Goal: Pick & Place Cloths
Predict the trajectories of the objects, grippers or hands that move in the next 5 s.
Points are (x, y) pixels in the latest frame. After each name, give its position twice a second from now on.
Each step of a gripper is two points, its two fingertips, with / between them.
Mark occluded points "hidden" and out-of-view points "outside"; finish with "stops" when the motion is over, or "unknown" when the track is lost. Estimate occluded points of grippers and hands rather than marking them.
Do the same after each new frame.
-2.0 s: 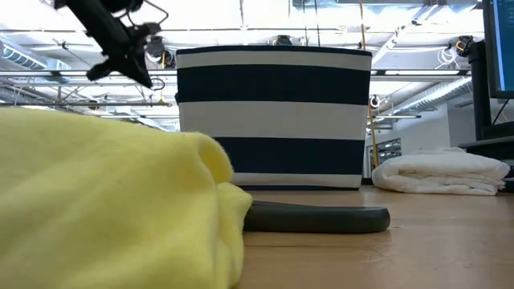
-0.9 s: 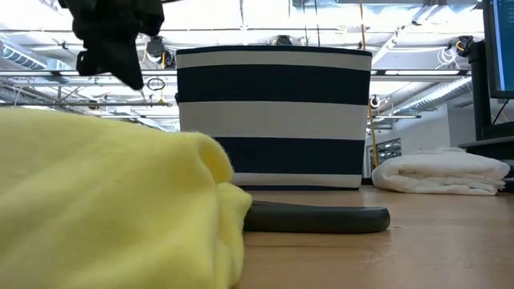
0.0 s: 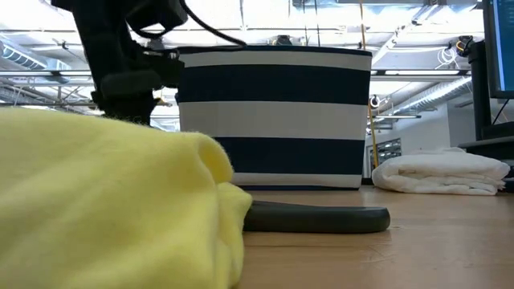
dark red cloth: hidden hidden hidden hidden (143, 90) (160, 22) (164, 3) (119, 16) (111, 25) (125, 46) hidden
robot's left gripper: (140, 154)/(149, 156) (141, 179)/(154, 186) (148, 197)/(156, 201) (154, 173)/(154, 173) (153, 63)/(153, 62) outside outside outside outside (128, 17)/(128, 17) (122, 74)/(123, 74)

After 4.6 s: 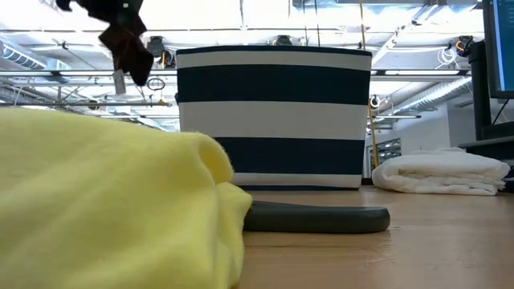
robot's left gripper: (131, 28)/(131, 28) (123, 82)/(123, 82) (126, 129)/(126, 129) (125, 143)/(128, 142) (124, 136)/(142, 131) (128, 85)/(144, 72) (122, 34)/(126, 21) outside outside outside outside

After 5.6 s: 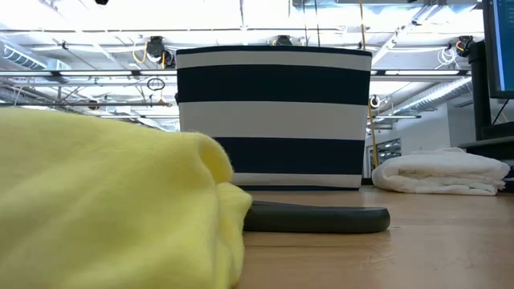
robot's right gripper: (403, 5)/(403, 5) outside outside outside outside (375, 55)/(375, 55) (402, 78)/(405, 78) (419, 105)/(438, 103) (419, 137)/(449, 136) (431, 160)/(466, 160) (435, 185)/(471, 188)

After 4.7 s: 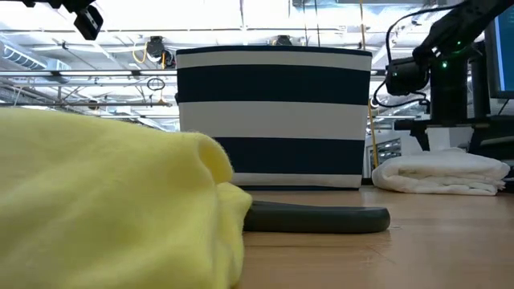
white folded towel: (440, 173) (438, 174) (434, 174) (427, 168) (411, 119) (386, 50) (334, 17) (301, 9) (287, 13) (281, 31) (278, 51)
robot's right gripper: (431, 166)/(465, 166) (435, 195)/(472, 200) (458, 206)/(465, 207) (430, 179)/(433, 180) (399, 112)/(401, 114) (390, 34)/(391, 35) (338, 0)/(339, 2) outside outside (276, 1)/(277, 1) (275, 47)/(275, 48)

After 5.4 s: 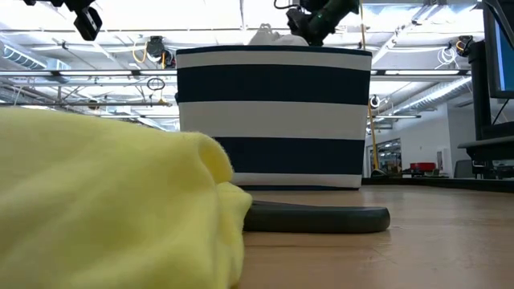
white folded towel: (275, 67) (269, 34) (278, 21) (286, 47) (285, 67) (277, 76) hidden hidden hidden hidden hidden
robot's right gripper: (281, 66)/(282, 67) (271, 35)/(271, 37) (284, 17)/(284, 19) (291, 50)/(292, 51) (287, 68)/(287, 70) (270, 80)/(270, 82) (265, 96)/(265, 98) (264, 73)/(264, 75) (279, 85)/(279, 87) (286, 102)/(287, 104) (277, 73)/(278, 75)

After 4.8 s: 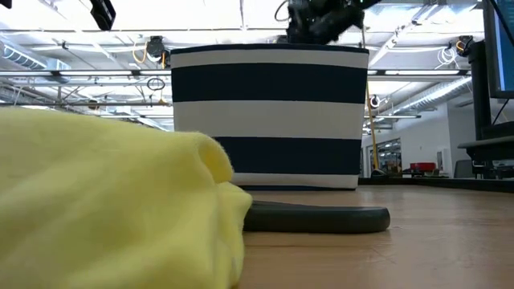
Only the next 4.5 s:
robot's left gripper: outside outside outside outside outside outside outside (164, 15)/(165, 15) (128, 73)/(130, 67) (128, 100)/(133, 77)
robot's right gripper: (277, 70)/(278, 72) (276, 69)/(280, 79) (271, 57)/(276, 68) outside outside outside outside outside outside outside

